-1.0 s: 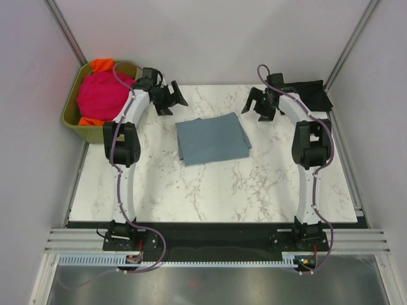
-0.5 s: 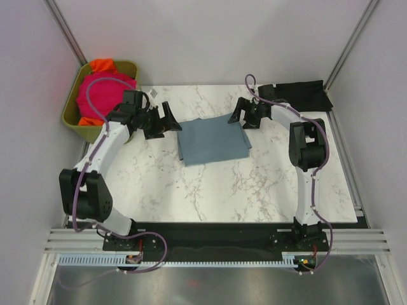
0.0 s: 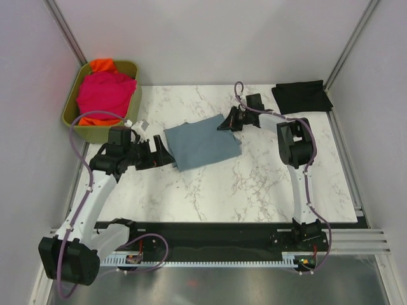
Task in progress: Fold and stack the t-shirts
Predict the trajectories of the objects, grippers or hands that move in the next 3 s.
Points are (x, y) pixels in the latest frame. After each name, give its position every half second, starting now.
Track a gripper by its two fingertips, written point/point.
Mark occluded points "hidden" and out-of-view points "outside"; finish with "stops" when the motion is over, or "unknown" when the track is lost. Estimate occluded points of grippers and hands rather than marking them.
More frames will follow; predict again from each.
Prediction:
folded blue-gray t-shirt: (203, 143) (236, 131) (280, 107) (294, 100) stops
robot's left gripper: (157, 163)/(174, 160) (152, 165)/(169, 163) (148, 163)/(166, 161) (148, 164)/(166, 162) (149, 166)/(168, 163) (151, 166)/(169, 164) (148, 164)/(166, 163)
robot's right gripper: (220, 130)/(220, 130) (250, 119)/(250, 119) (292, 87)/(292, 87) (308, 80)/(308, 80) (315, 80)/(333, 85) (338, 61)/(357, 71) (291, 81)/(310, 90)

